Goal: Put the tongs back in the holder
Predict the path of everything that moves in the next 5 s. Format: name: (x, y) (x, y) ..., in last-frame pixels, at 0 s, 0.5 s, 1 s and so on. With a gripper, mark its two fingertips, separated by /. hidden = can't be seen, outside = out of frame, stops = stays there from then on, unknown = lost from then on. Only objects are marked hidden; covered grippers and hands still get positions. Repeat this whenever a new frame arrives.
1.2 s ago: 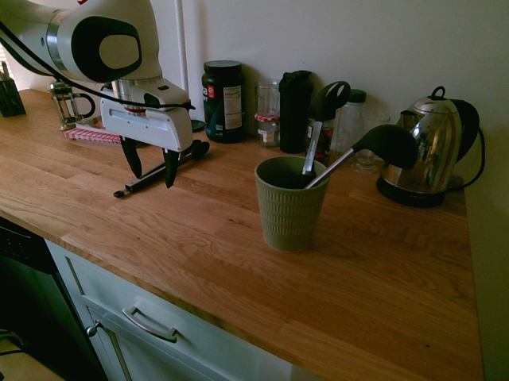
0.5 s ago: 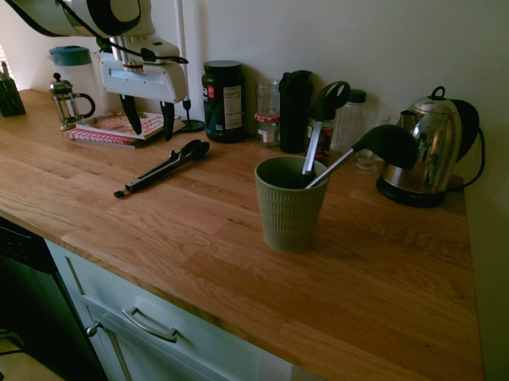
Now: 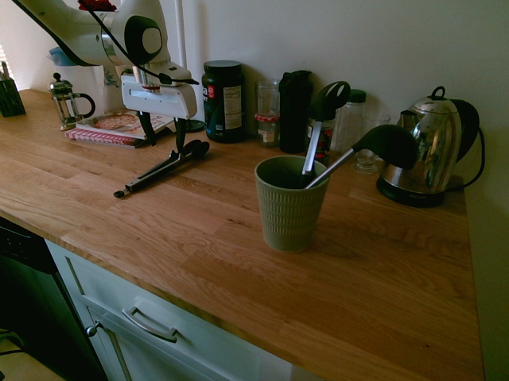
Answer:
black and steel tongs: (165, 165) (165, 165) (165, 165) (168, 162) (171, 158) (180, 131) (197, 78) (227, 68) (271, 107) (298, 137) (306, 142)
robot gripper: (154, 146)/(180, 152) (153, 151)/(180, 155) (161, 154)/(180, 158) (168, 151)/(181, 154) (174, 147)/(183, 150) (181, 119)/(188, 120) (189, 62)/(196, 60) (215, 50)/(223, 49) (261, 91)/(270, 93) (286, 121)/(305, 127) (257, 106)/(283, 115)

